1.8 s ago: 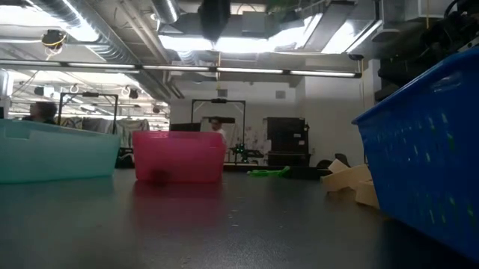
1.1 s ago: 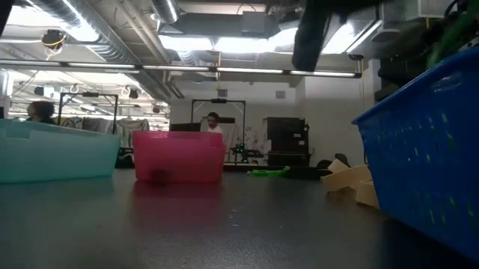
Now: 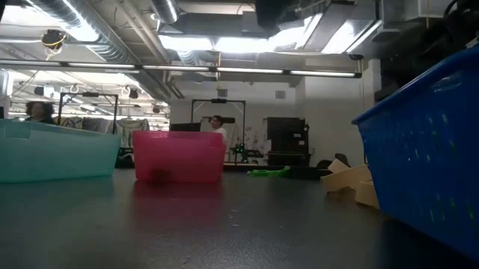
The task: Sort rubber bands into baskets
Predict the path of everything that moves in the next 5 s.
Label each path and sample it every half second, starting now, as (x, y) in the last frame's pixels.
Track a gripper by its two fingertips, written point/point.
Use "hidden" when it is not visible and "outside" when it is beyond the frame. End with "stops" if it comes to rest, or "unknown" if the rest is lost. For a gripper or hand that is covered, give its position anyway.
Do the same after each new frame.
tan rubber band: (353, 175) (353, 175) (353, 175) (353, 175) (353, 175) (353, 175) (353, 175) (326, 137) (298, 99) (275, 69) (269, 71)
left gripper: outside outside outside (281, 32)/(294, 15) (278, 30)/(285, 4) (277, 28)/(284, 3) (276, 28)/(284, 3) (273, 33)/(283, 13) (270, 38)/(282, 24) (268, 43)/(281, 33) (268, 46)/(277, 39)
right gripper: outside outside outside (393, 129)/(412, 129) (375, 154)/(398, 156) (366, 165)/(388, 168) (372, 173)/(379, 174) (338, 126)/(344, 127) (303, 78)/(309, 80) (275, 40)/(281, 42) (272, 36)/(284, 42)

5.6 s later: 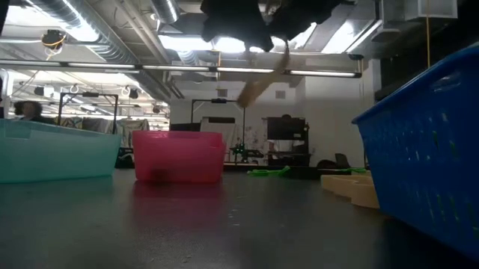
tan rubber band: (263, 73) (197, 61) (139, 64) (91, 74) (75, 102) hidden hidden hidden hidden hidden hidden
black rubber band: (308, 173) (308, 173) (308, 173) (308, 173) (308, 173) (308, 173) (308, 173) (308, 173) (308, 171) (299, 152) (251, 101)
left gripper: (268, 51)/(272, 46) (193, 35)/(199, 31) (144, 42)/(149, 40) (106, 60)/(110, 59) (84, 96)/(89, 95) (86, 113)/(92, 112) (91, 114)/(98, 112) (92, 113)/(99, 112) (94, 112)/(100, 110) (96, 110)/(102, 109) (103, 108)/(109, 107)
right gripper: (268, 32)/(287, 41) (264, 43)/(270, 45) (286, 64)/(295, 64) (307, 87)/(321, 85) (298, 102)/(310, 101) (294, 136)/(302, 135) (297, 164)/(305, 163) (300, 174)/(307, 174) (301, 170)/(306, 170) (291, 141)/(295, 141) (251, 83)/(255, 84)

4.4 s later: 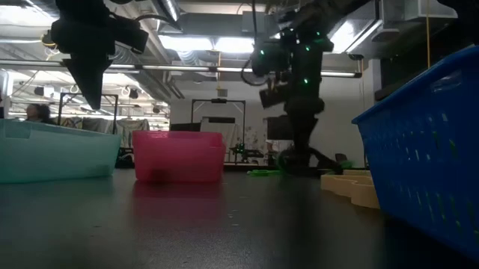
black rubber band: (309, 162) (261, 111) (213, 76) (212, 75) (195, 120) (183, 162) (177, 175) stops
left gripper: (94, 111)/(100, 109) (101, 109)/(107, 107) (107, 108)/(113, 106) (103, 106)/(109, 105) (65, 77)/(76, 80) (66, 66)/(76, 70) (79, 67)/(85, 66) (103, 60)/(108, 57) (106, 60)/(112, 57) stops
right gripper: (299, 152)/(303, 152) (259, 95)/(263, 95) (213, 48)/(218, 50) (193, 47)/(198, 49) (172, 93)/(177, 96) (178, 97)/(185, 102) (220, 66)/(225, 70) (258, 114)/(263, 115) (263, 140)/(268, 142) (264, 154)/(269, 155) (263, 164)/(269, 165)

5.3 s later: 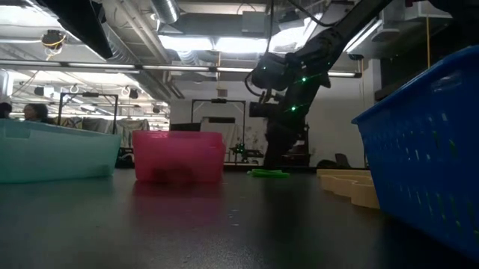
green rubber band: (269, 173) (269, 173) (269, 173) (269, 168) (269, 149) (281, 101) (388, 32) hidden hidden hidden hidden
left gripper: (106, 60)/(112, 57) (106, 60)/(112, 57) (106, 60)/(112, 57) (106, 60)/(112, 57) (106, 60)/(112, 57) (106, 60)/(112, 57) (106, 60)/(112, 57) (112, 54)/(118, 51) (116, 50)/(122, 47) stops
right gripper: (263, 170)/(269, 170) (262, 173)/(267, 173) (264, 173)/(269, 173) (263, 162)/(268, 163) (260, 139)/(264, 140) (268, 89)/(274, 90) outside outside outside outside (364, 94)/(370, 94)

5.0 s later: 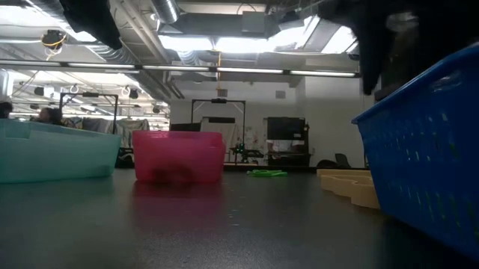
tan rubber band: (356, 191) (356, 191) (356, 191) (356, 191) (348, 175) (287, 142) (239, 93) (191, 44) (169, 24) (160, 15) (140, 7)
left gripper: (116, 50)/(122, 47) (115, 52)/(121, 49) (115, 54)/(121, 51) (115, 54)/(121, 51) (130, 36)/(135, 33) (151, 8)/(157, 2) outside outside outside outside outside
right gripper: (364, 94)/(370, 94) (353, 154)/(359, 153) (357, 177)/(362, 176) (370, 185)/(375, 185) (331, 149)/(337, 149) (269, 90)/(276, 92) outside outside outside outside outside

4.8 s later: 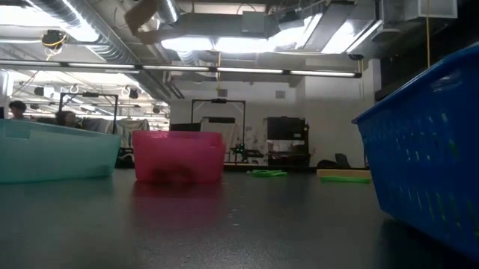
tan rubber band: (156, 10) (122, 17) (89, 50) (67, 73) hidden hidden hidden hidden hidden hidden hidden
tan rubber band: hidden hidden hidden hidden hidden hidden hidden hidden (350, 160) (311, 132) (249, 86)
left gripper: outside outside (102, 23)/(108, 20) (83, 59)/(89, 57) (76, 76)/(84, 74) (74, 81)/(82, 78) (75, 81)/(84, 78) (107, 66)/(113, 63) (138, 35)/(144, 31) (156, 18)/(161, 13) (160, 16)/(165, 10)
right gripper: outside outside (250, 34)/(259, 40) (302, 75)/(315, 81) (350, 130)/(363, 131) (388, 175)/(402, 175) (396, 183)/(406, 183) (394, 182)/(399, 182) (358, 159)/(363, 159) (300, 107)/(306, 108) (235, 41)/(240, 43)

